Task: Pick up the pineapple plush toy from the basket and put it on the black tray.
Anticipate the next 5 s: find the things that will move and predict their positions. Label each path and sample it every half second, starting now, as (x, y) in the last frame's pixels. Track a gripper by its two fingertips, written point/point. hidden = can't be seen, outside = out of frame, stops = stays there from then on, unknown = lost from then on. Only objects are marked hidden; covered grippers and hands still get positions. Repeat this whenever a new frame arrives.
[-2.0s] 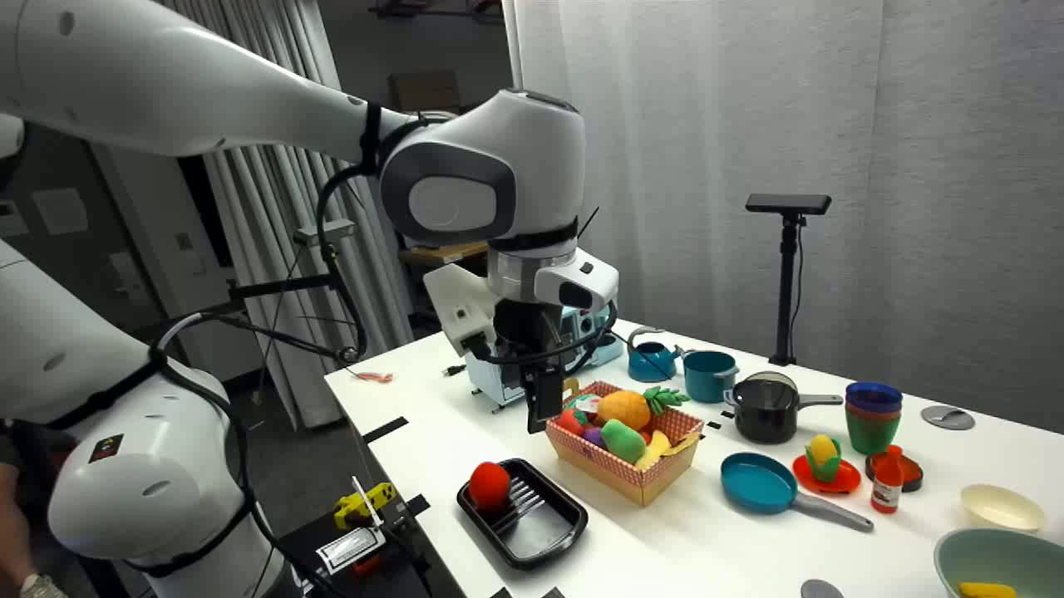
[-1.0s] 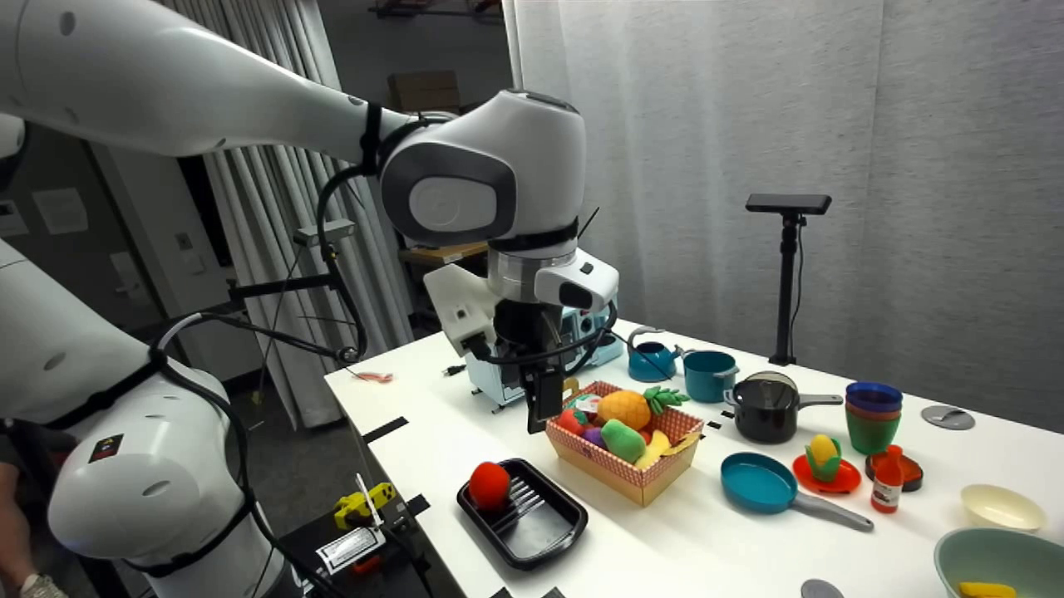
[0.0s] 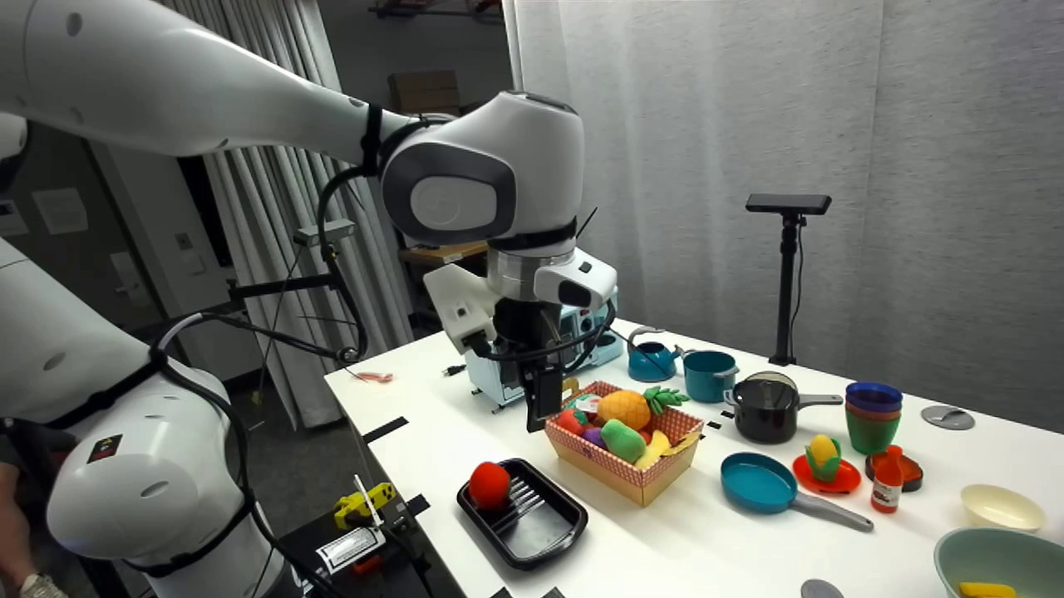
gripper: (535, 431)/(510, 386) (529, 428)/(499, 392) (526, 408)/(489, 387) (519, 401)/(481, 384) (526, 401)/(488, 384) (548, 381)/(511, 370) (568, 369)/(531, 359) (585, 367)/(549, 358) (627, 381)/(595, 367) (655, 399)/(628, 379) (645, 417)/(621, 396)

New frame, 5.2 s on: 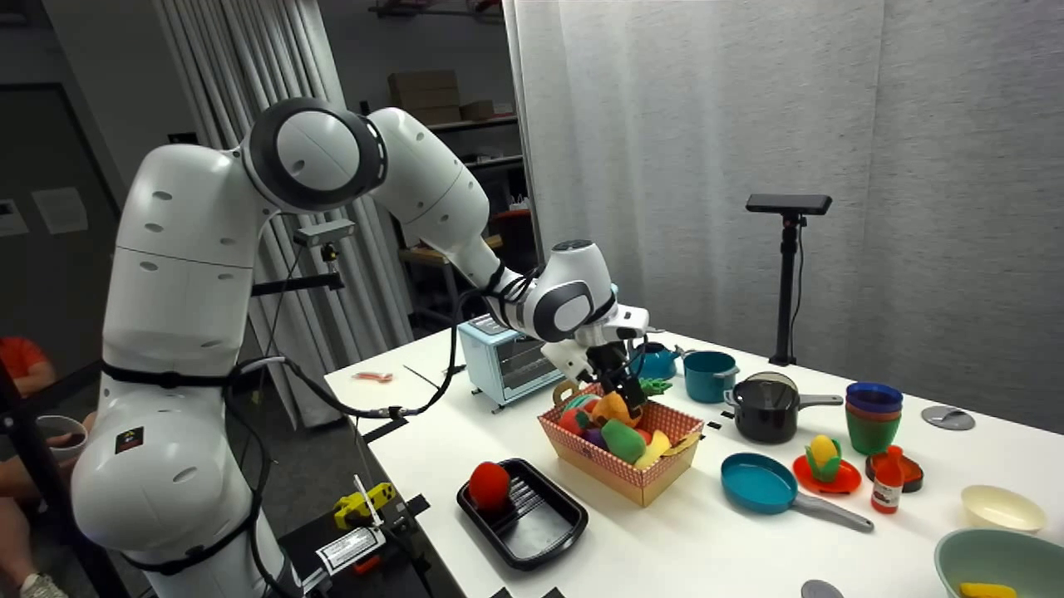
pineapple plush toy: (622, 407) (622, 409) (626, 406) (620, 391) (606, 373) (607, 385) (602, 410) (578, 427) (553, 444) (530, 460) (520, 476)
gripper: (635, 415)/(611, 395) (633, 425)/(609, 405) (634, 422)/(620, 411) (621, 402)/(615, 399) (605, 373)/(599, 371) (608, 387)/(602, 384) (611, 424)/(604, 421) (582, 450)/(575, 445) (549, 457)/(543, 451) (523, 471)/(517, 464) (538, 468)/(517, 447)

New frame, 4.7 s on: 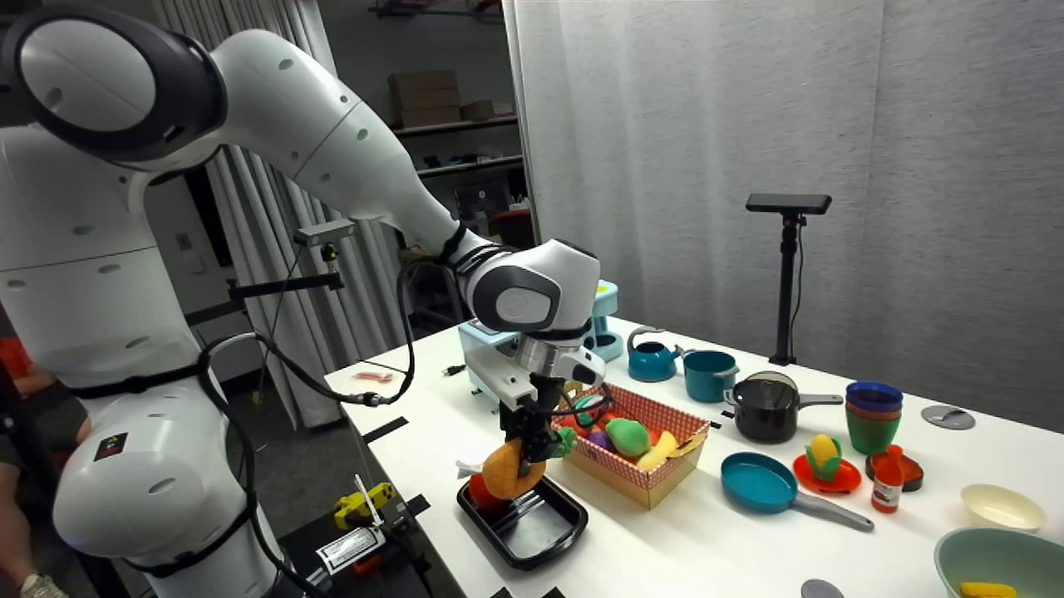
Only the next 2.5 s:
pineapple plush toy: (519, 467) (521, 485) (524, 500) stops
gripper: (521, 475)/(511, 464) (545, 463)/(515, 436) (544, 463)/(511, 433) (555, 416)/(518, 394) (565, 353)/(526, 342) (568, 328)/(528, 320)

